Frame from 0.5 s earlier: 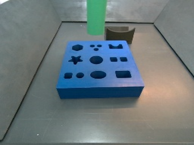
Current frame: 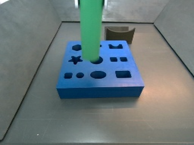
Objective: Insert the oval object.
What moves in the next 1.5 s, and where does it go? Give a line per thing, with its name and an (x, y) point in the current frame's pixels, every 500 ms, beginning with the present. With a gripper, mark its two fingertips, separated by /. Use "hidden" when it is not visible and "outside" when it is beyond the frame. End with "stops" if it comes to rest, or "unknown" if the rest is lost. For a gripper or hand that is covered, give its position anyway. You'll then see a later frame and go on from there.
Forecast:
green oval peg: (91, 27) (98, 43) (100, 54) (99, 61)
robot gripper: (79, 8)/(104, 9) (87, 30)/(110, 32) (91, 42)/(111, 44) (91, 49)/(110, 52)

